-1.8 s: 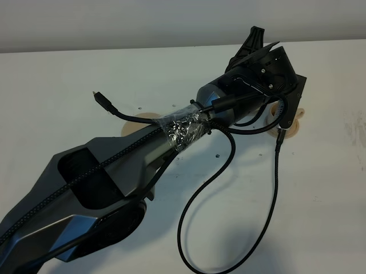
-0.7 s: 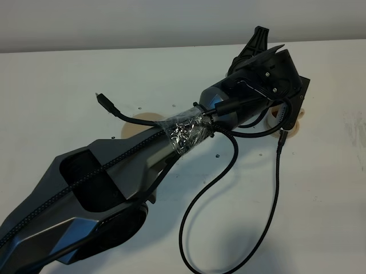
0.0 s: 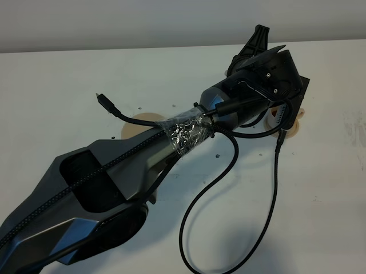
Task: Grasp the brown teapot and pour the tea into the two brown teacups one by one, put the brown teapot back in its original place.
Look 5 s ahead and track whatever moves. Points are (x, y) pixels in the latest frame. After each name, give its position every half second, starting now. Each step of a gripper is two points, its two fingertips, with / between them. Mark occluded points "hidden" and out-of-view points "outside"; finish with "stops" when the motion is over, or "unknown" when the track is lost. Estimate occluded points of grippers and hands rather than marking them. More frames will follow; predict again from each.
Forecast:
brown teapot: hidden hidden hidden hidden hidden (254, 96) (246, 97) (248, 98) (241, 88) (231, 76) (222, 63)
black robot gripper: (245, 79)/(249, 73) (246, 80)/(249, 73) (247, 81)/(250, 74) (247, 81)/(251, 74) (246, 84)/(249, 77) (234, 98)/(235, 92) (227, 107)/(223, 101) (228, 107)/(225, 102) (221, 97)/(218, 91) (211, 85)/(209, 79) (202, 72)/(200, 66)

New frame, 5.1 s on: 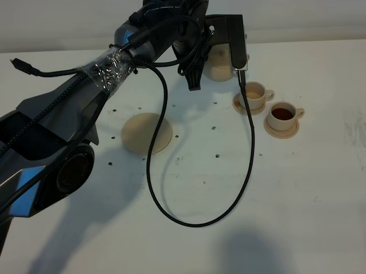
brown teapot: (220, 60) (221, 59) (220, 60) (222, 63) (224, 65) (225, 66) (226, 64) (226, 63) stops
black robot gripper: (200, 69)/(197, 63) (199, 65)/(198, 58) (198, 60)/(199, 54) (200, 60)/(202, 54) (203, 61)/(205, 55) (205, 60)/(209, 54) (208, 56)/(212, 50) (210, 53)/(214, 47) (210, 52)/(215, 47) (212, 51)/(217, 46) (215, 49)/(220, 44)

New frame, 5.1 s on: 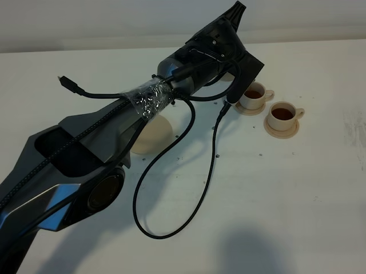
brown teapot: (229, 61) (230, 60) hidden hidden hidden hidden hidden hidden (224, 62) (219, 73) (213, 85)
black robot gripper: (216, 49)/(220, 44) (218, 47)/(222, 42) (222, 47)/(226, 42) (222, 47)/(227, 42) (222, 47)/(227, 42) (222, 47)/(227, 42) (221, 48)/(225, 43) (213, 55)/(215, 50) (205, 63)/(206, 57) (199, 79)/(198, 73) (193, 95)/(190, 89)

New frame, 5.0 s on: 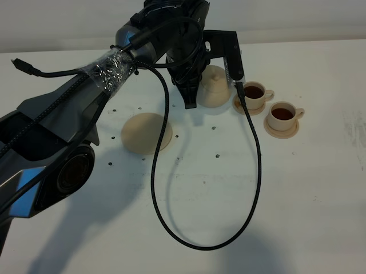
brown teapot: (212, 86) (205, 70) (198, 54) (157, 102) (151, 116) (147, 128) (142, 129) stops
black robot gripper: (193, 96)/(189, 91) (186, 81)/(182, 75) (178, 66)/(174, 60) (137, 114)/(132, 109) (131, 128)/(127, 123) (127, 140)/(123, 135) (123, 141)/(118, 136) (122, 143)/(118, 138) (122, 144)/(118, 138) (122, 143)/(118, 138) (123, 145)/(113, 136)

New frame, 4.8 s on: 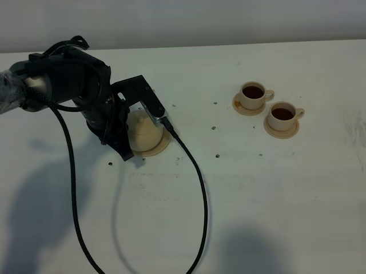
black robot gripper: (122, 143)/(117, 138) (123, 145)/(108, 134) (98, 118)/(91, 97) (69, 87)/(74, 56) outside outside outside outside outside outside outside

